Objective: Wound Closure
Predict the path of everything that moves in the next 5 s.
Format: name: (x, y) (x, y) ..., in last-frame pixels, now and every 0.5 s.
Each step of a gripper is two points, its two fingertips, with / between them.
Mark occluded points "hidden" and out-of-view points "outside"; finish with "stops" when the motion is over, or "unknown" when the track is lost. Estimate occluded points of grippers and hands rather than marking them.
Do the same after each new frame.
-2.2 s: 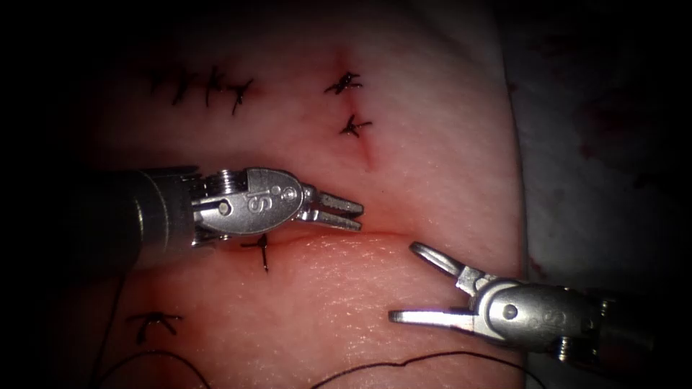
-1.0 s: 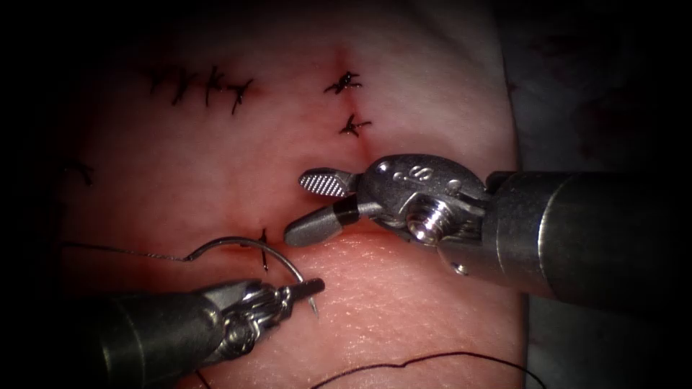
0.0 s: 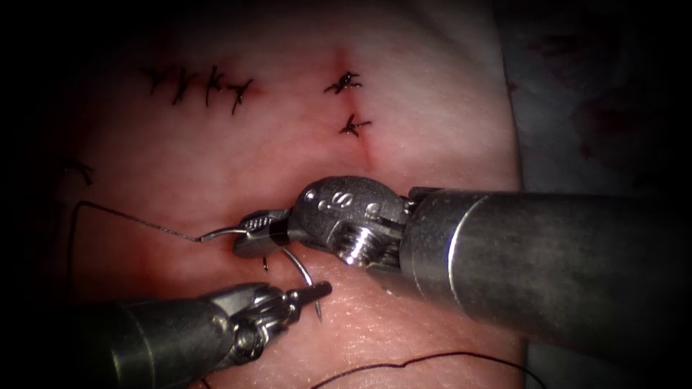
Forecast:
curved suture needle: (276, 251) (304, 219) (333, 187) (378, 182) (373, 184) (338, 206) (314, 225) (304, 236) (305, 239) stops
black suture thread: (83, 249) (132, 219) (182, 189) (235, 184) (268, 184) (271, 189) (259, 200) (257, 216) (257, 219) (259, 224) (259, 216)
left gripper: (328, 285)/(330, 291) (300, 271)/(302, 320) (272, 256)/(275, 349) (274, 196)/(285, 279) (314, 176)/(325, 240) (339, 197)/(349, 254) (349, 230)/(349, 243) (343, 237)/(343, 247) stops
right gripper: (239, 225)/(235, 249) (271, 186)/(267, 205) (304, 148)/(299, 162) (347, 134)/(346, 150) (342, 133)/(342, 150) (310, 150)/(309, 169) (285, 163)/(282, 183) (315, 164)/(310, 218) (299, 174)/(295, 230) (289, 176)/(279, 218) (278, 192)/(272, 215)

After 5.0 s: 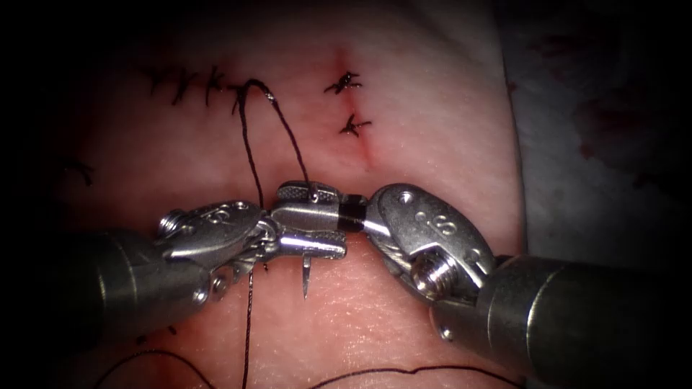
curved suture needle: (309, 241) (339, 202) (339, 191) (326, 191) (317, 181) (316, 185) (315, 188) (313, 201) (316, 218) (320, 235) (324, 252)
black suture thread: (259, 216) (239, 205) (226, 214) (238, 228) (247, 245) (258, 254) (248, 257) (242, 268) (243, 276) (245, 283) (247, 291)
left gripper: (345, 239)/(345, 252) (292, 200)/(308, 307) (285, 240)/(295, 299) (306, 265)/(311, 287) (307, 263)/(319, 299) (316, 273)/(328, 312) (317, 279)/(330, 322) (307, 280)/(320, 328) (302, 280)/(315, 328) (298, 281)/(311, 328) (294, 281)/(307, 328)
right gripper: (278, 192)/(272, 215) (308, 157)/(304, 173) (309, 151)/(307, 168) (300, 154)/(297, 171) (293, 148)/(290, 167) (292, 150)/(289, 169) (289, 153)/(287, 171) (288, 169)/(285, 186) (291, 185)/(287, 202) (295, 199)/(291, 217) (298, 214)/(295, 232)

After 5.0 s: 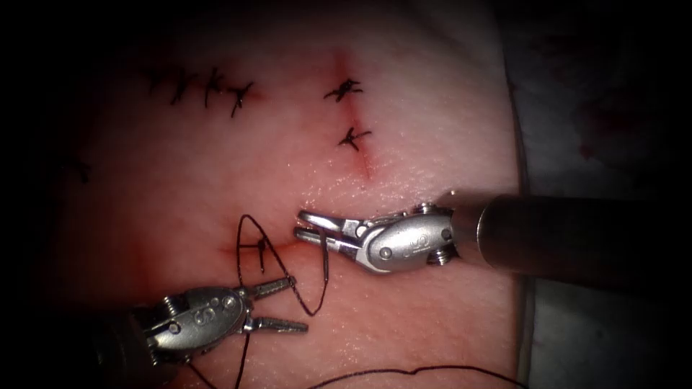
curved suture needle: (324, 252) (314, 253) (304, 254) (299, 256) (300, 258) (302, 259) (304, 247) (301, 246) (296, 265) (304, 249) (301, 241)
black suture thread: (247, 291) (245, 291) (243, 291) (242, 291) (241, 290) (240, 290) (239, 278) (238, 277) (240, 286) (239, 276) (237, 271)
left gripper: (294, 281)/(307, 328) (293, 281)/(305, 328) (292, 282)/(303, 328) (290, 282)/(301, 327) (287, 282)/(298, 327) (284, 282)/(295, 326) (283, 282)/(295, 327) (283, 283)/(295, 328) (281, 284)/(293, 330) stops
right gripper: (298, 214)/(295, 232) (290, 216)/(286, 234) (281, 219)/(278, 236) (278, 222)/(274, 239) (282, 225)/(279, 243) (287, 229)/(283, 246) (288, 217)/(285, 234) (287, 218)/(284, 235) (287, 232)/(283, 248) (290, 221)/(287, 238) (287, 218)/(284, 235)

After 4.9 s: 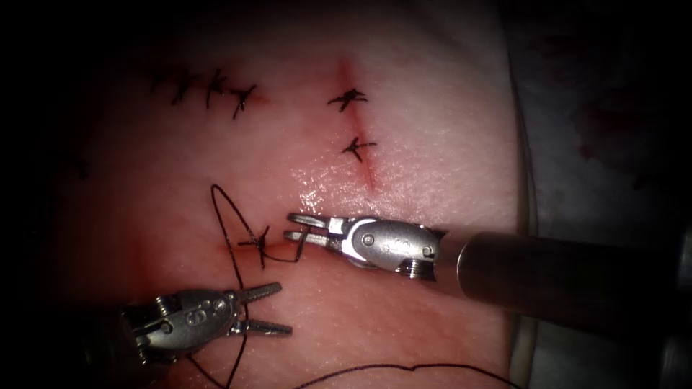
curved suture needle: (302, 241) (298, 242) (294, 244) (300, 233) (323, 245) (325, 251) (314, 246) (312, 247) (311, 250) (309, 254) (307, 258)
black suture thread: (237, 271) (235, 272) (234, 272) (233, 262) (247, 276) (248, 286) (240, 289) (241, 294) (243, 296) stops
left gripper: (280, 286)/(291, 332) (280, 287)/(291, 333) (281, 288)/(292, 334) (282, 289)/(293, 334) (292, 283)/(303, 328) (312, 276)/(322, 320) (317, 282)/(328, 323) (317, 291)/(327, 330) stops
right gripper: (288, 217)/(284, 234) (286, 219)/(283, 236) (284, 221)/(281, 238) (291, 213)/(284, 235) (338, 215)/(325, 254) (385, 235)/(370, 287) (370, 243)/(358, 298) (341, 223)/(333, 280) (325, 214)/(319, 264) (309, 219)/(305, 256) (293, 224)/(292, 248)

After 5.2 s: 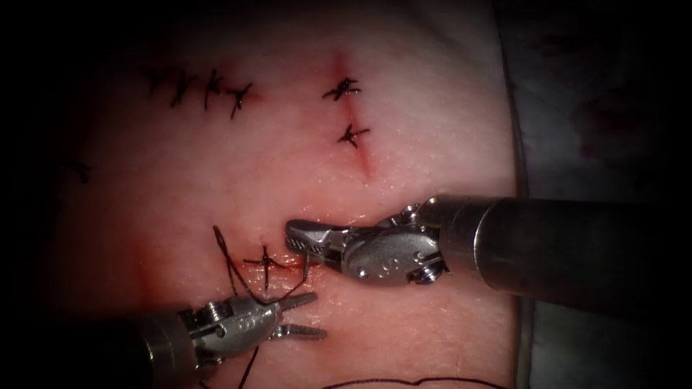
curved suture needle: (306, 259) (324, 258) (329, 260) (312, 263) (304, 263) (299, 278) (304, 269) (301, 257) (300, 256) (305, 251) (311, 247)
black suture thread: (244, 303) (242, 293) (240, 288) (236, 289) (233, 288) (232, 302) (235, 297) (236, 286) (237, 284) (240, 280) (243, 276)
left gripper: (316, 295)/(325, 335) (314, 296)/(323, 336) (312, 296)/(322, 337) (310, 296)/(319, 336) (309, 296)/(317, 335) (302, 303)/(311, 340) (297, 307)/(304, 341) (294, 307)/(301, 341) (294, 304)/(302, 339) (295, 299)/(303, 335) (296, 295)/(305, 330)
right gripper: (287, 226)/(287, 244) (299, 230)/(297, 247) (301, 237)/(299, 253) (290, 238)/(288, 255) (287, 236)/(285, 253) (286, 249)/(284, 265) (288, 241)/(287, 257) (286, 232)/(284, 249) (293, 233)/(291, 258) (312, 233)/(309, 269) (331, 232)/(328, 281)

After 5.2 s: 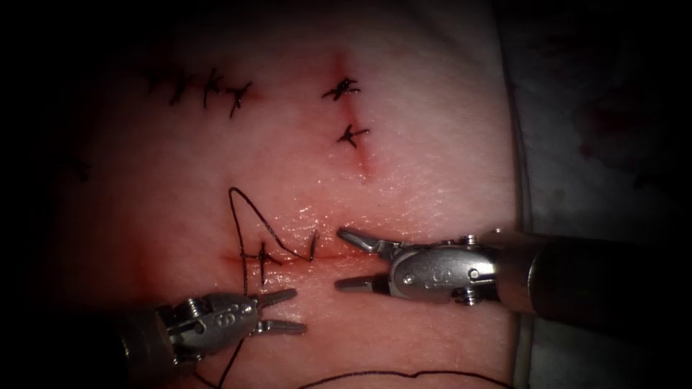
curved suture needle: (314, 245) (313, 243) (312, 241) (313, 238) (322, 228) (320, 218) (315, 212) (315, 208) (312, 199) (312, 211) (304, 232)
black suture thread: (244, 274) (245, 274) (246, 273) (247, 271) (249, 262) (250, 244) (251, 222) (250, 215) (248, 213) (247, 217) (232, 231)
left gripper: (296, 293)/(306, 328) (297, 295)/(307, 331) (299, 297)/(308, 333) (303, 297)/(312, 333) (320, 291)/(329, 326) (326, 294)/(333, 328) (327, 297)/(334, 328) (326, 298)/(332, 330) (324, 299)/(329, 330) (322, 299)/(326, 330) (319, 301)/(322, 333)
right gripper: (338, 232)/(335, 285) (320, 226)/(317, 265) (302, 219)/(299, 245) (293, 215)/(289, 232) (295, 213)/(294, 231) (294, 197)/(292, 215) (291, 178)/(287, 194) (289, 170)/(283, 187) (285, 158)/(281, 173) (288, 170)/(281, 186) (275, 194)/(266, 211)

